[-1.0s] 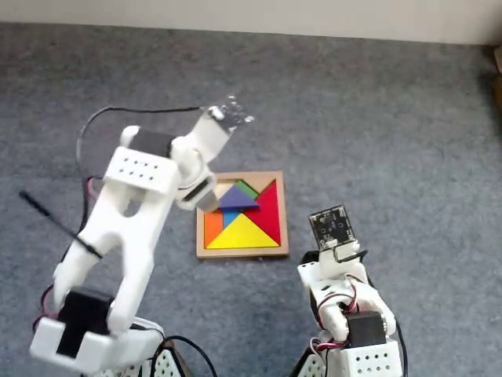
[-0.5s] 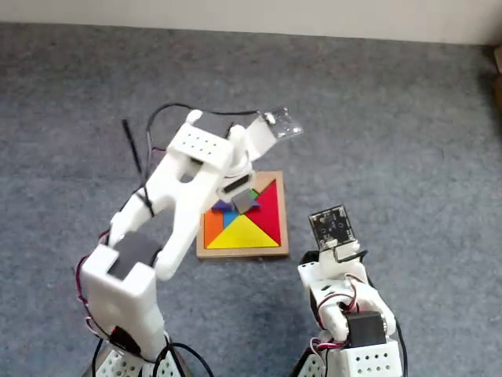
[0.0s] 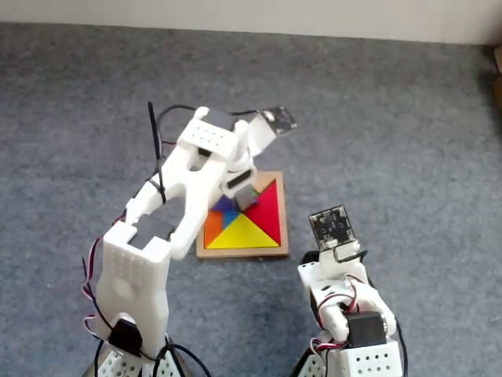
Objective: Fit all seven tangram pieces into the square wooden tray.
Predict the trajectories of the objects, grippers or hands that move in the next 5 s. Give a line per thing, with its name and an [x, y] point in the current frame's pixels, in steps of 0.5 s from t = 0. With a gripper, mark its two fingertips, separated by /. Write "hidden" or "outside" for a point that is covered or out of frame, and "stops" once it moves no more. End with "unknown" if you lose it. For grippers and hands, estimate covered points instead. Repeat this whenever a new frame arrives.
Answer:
purple triangle tangram piece: [235, 199] [228, 196] [220, 192] stops
left gripper: [243, 210]/[238, 206] [237, 203]/[232, 200] [229, 198]/[224, 194] [212, 179]/[207, 175] [186, 196]/[180, 192] [168, 229]/[161, 225] [154, 245]/[147, 242] [140, 254]/[133, 252] [134, 254]/[126, 252] [135, 258]/[127, 256] [135, 259]/[127, 258]
right gripper: [326, 265]/[334, 262] [326, 265]/[334, 262] [326, 265]/[334, 262] [326, 265]/[334, 262] [328, 265]/[336, 263] [341, 265]/[349, 264] [351, 265]/[359, 265] stops

